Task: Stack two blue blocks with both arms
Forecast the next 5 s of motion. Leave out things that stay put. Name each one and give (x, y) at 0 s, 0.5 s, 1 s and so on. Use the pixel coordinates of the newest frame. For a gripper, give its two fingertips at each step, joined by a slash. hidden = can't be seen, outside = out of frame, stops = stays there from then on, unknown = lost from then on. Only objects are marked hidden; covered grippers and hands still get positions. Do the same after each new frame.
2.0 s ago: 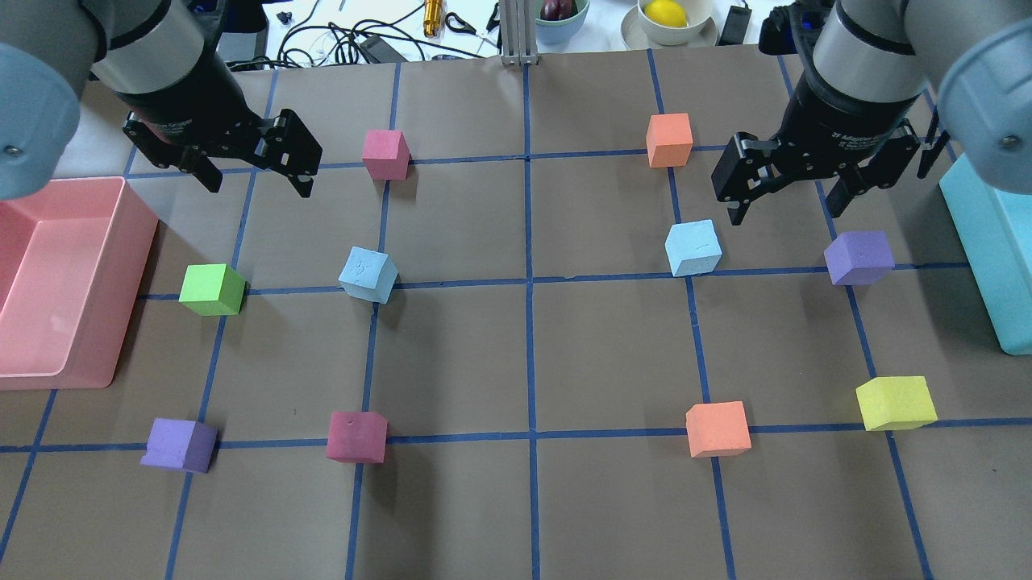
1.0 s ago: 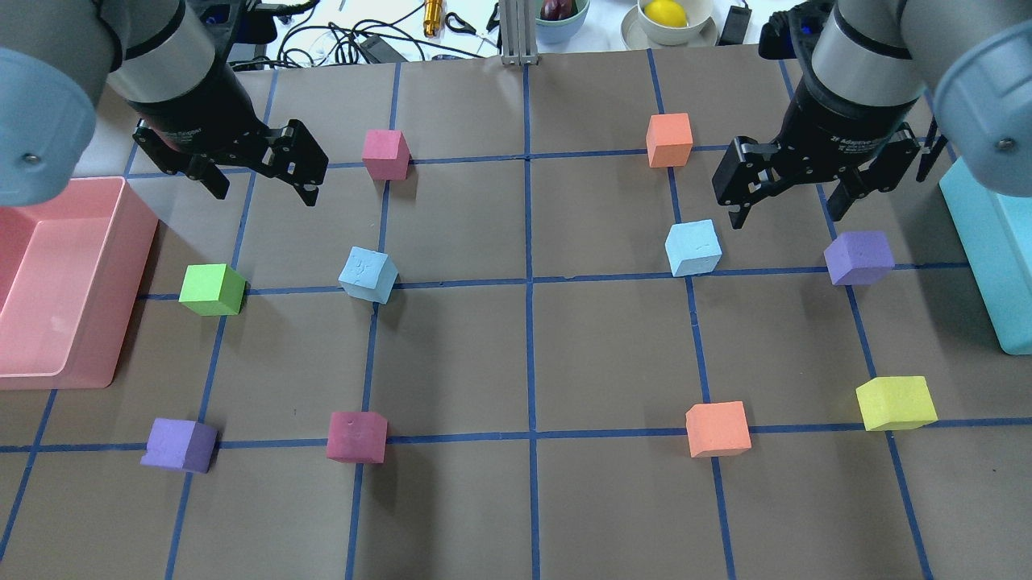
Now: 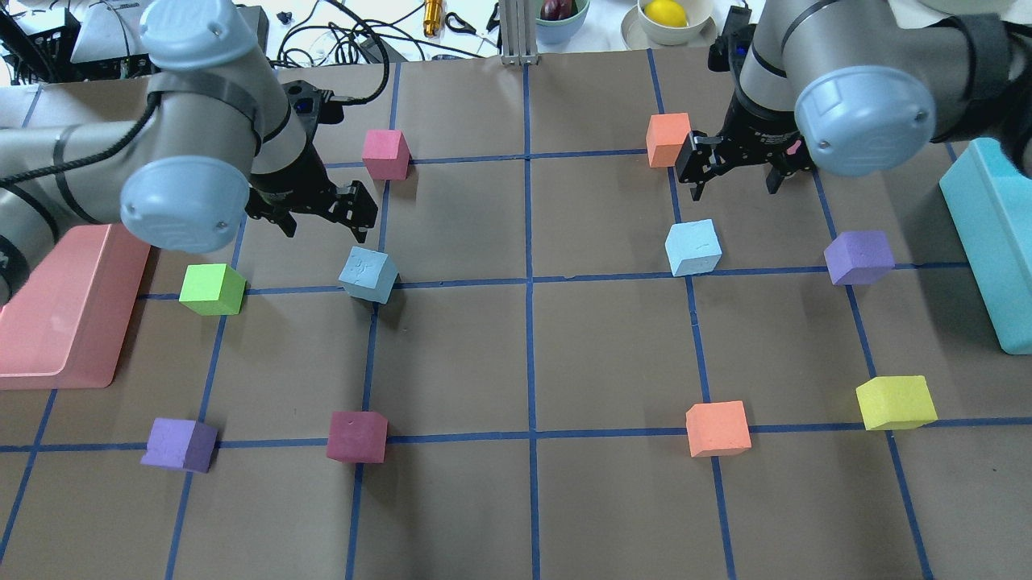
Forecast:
light blue block: (368, 274) (368, 274) (368, 274) (368, 274) (368, 274) (367, 273) (366, 271) (364, 239) (361, 200) (367, 184) (373, 171)
light blue block: (693, 248) (693, 248) (693, 248) (693, 248) (689, 234) (628, 175) (568, 178) (542, 190) (534, 196) stops
robot's left gripper: (302, 238)/(365, 243) (324, 256)/(380, 266) (338, 268)/(391, 278) (342, 275)/(394, 285) (350, 279)/(391, 287) (356, 279)/(387, 285) (354, 273)/(386, 279) (352, 239)/(384, 246) (348, 205)/(381, 211) (356, 179)/(390, 185) (363, 168)/(398, 173)
robot's right gripper: (695, 193)/(763, 186) (677, 203)/(734, 192) (671, 232)/(726, 222) (673, 247)/(721, 240) (678, 211)/(712, 206) (605, 166)/(640, 167) (544, 176)/(575, 177) (530, 186)/(559, 187) (524, 192)/(553, 193) (522, 193)/(551, 193) (515, 191)/(558, 192)

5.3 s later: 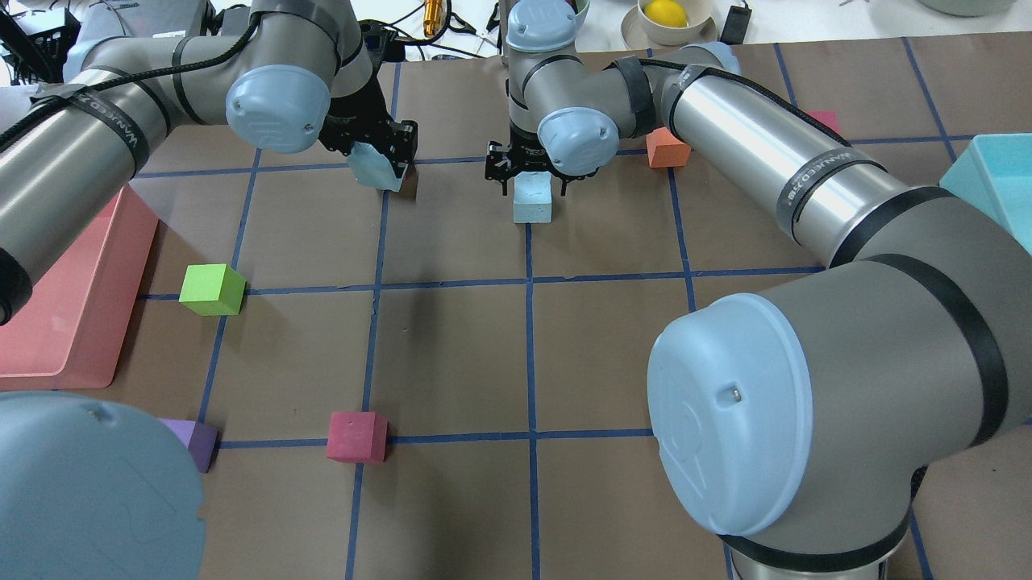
light blue block: (377, 163) (411, 160) (445, 162) (493, 160) (526, 169) stops
robot's left gripper: (372, 168)/(407, 173) (397, 166)/(432, 170) (435, 169)/(470, 169) (492, 165)/(526, 164) (512, 178)/(545, 177) (514, 182)/(548, 181) (513, 186)/(547, 185) (514, 184)/(547, 182) (514, 185)/(547, 183) (504, 184)/(556, 179) (478, 161)/(537, 155)
robot's right gripper: (511, 183)/(564, 184) (557, 156)/(615, 156) (647, 158)/(716, 158) (713, 195)/(794, 193) (727, 213)/(812, 209) (708, 220)/(791, 221) (709, 219)/(794, 220) (710, 218)/(794, 219) stops

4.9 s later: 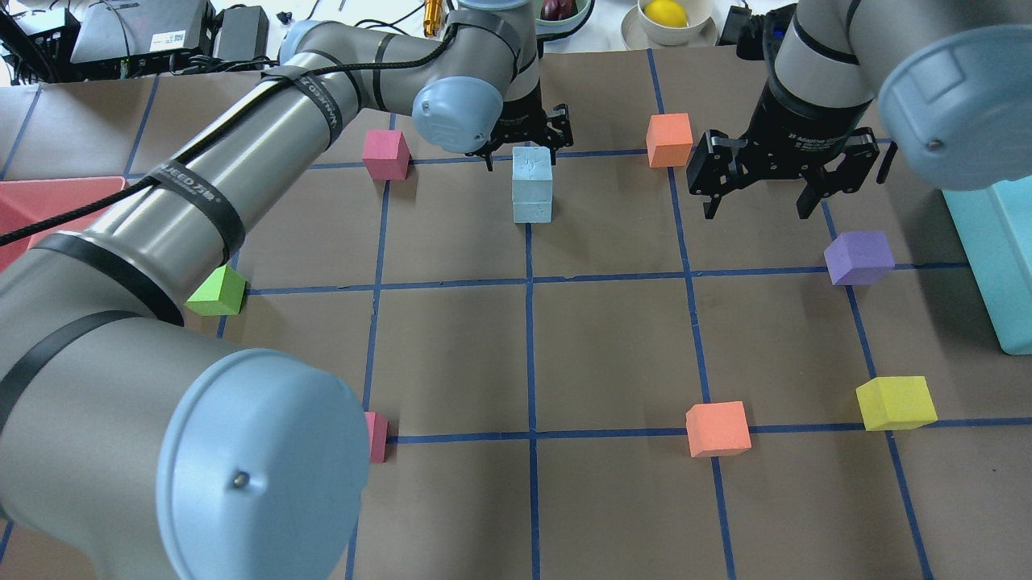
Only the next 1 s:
robot's left gripper: (491, 166)/(548, 161) (403, 147)/(468, 147) (309, 177)/(382, 186)

